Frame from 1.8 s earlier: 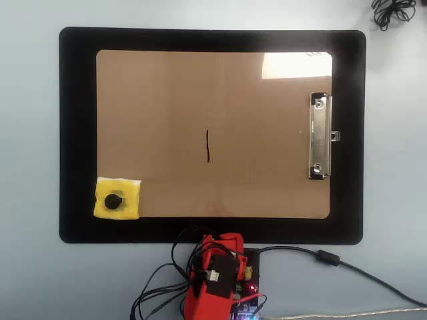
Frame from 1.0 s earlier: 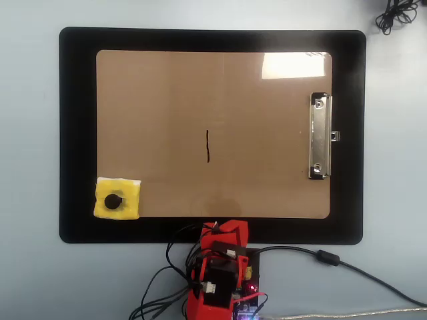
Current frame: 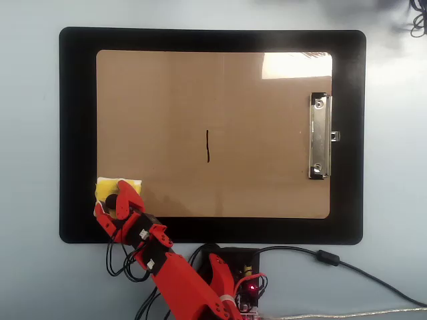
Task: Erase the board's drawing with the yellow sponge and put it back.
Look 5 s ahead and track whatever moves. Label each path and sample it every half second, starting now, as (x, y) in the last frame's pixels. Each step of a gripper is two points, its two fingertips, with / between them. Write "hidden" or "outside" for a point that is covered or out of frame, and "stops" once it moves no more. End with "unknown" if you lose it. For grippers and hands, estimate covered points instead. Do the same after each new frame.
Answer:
yellow sponge with black knob: (117, 199) (117, 199) (119, 196) (146, 181) (204, 167) (206, 175) (207, 139) (210, 143) (210, 167) (209, 125) (207, 159)
red robot gripper: (98, 203)/(121, 181) (99, 205)/(121, 183) (105, 201)/(119, 185) (131, 181)/(149, 169) (191, 161)/(212, 160) (194, 169)/(214, 167) (195, 133)/(216, 132) (199, 137)/(220, 136) (199, 162)/(219, 161) (199, 118)/(219, 118) (197, 154)/(218, 153)

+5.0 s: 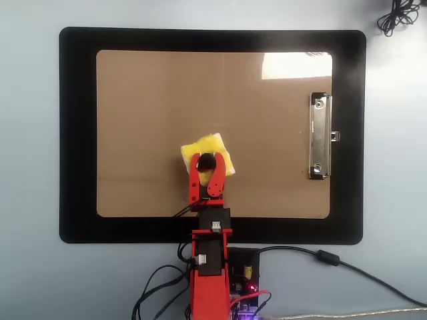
yellow sponge with black knob: (207, 159) (204, 171) (208, 177) (214, 167) (213, 172) (210, 162) (209, 148) (209, 157) (209, 160) (209, 170) (207, 166)
red robot gripper: (197, 154)/(218, 153) (193, 166)/(213, 164) (197, 171)/(217, 169) (204, 161)/(223, 161) (202, 166)/(221, 165) (200, 156)/(219, 156) (198, 142)/(218, 142) (198, 151)/(218, 150) (198, 154)/(218, 153) (199, 164)/(219, 163) (196, 160)/(217, 159)

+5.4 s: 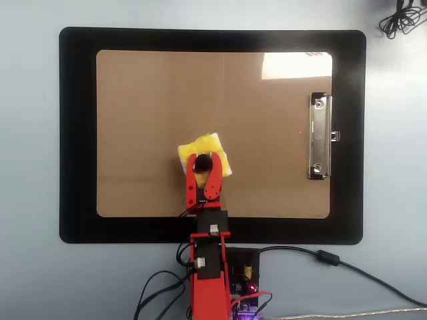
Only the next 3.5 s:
yellow sponge with black knob: (205, 160) (164, 180) (122, 200) (114, 202) stops
red robot gripper: (193, 154)/(214, 153) (151, 180)/(167, 171) (108, 206)/(121, 189) (92, 210)/(108, 188) (83, 208)/(103, 183) (153, 208)/(181, 196) (194, 219)/(218, 216) (203, 238)/(215, 237)

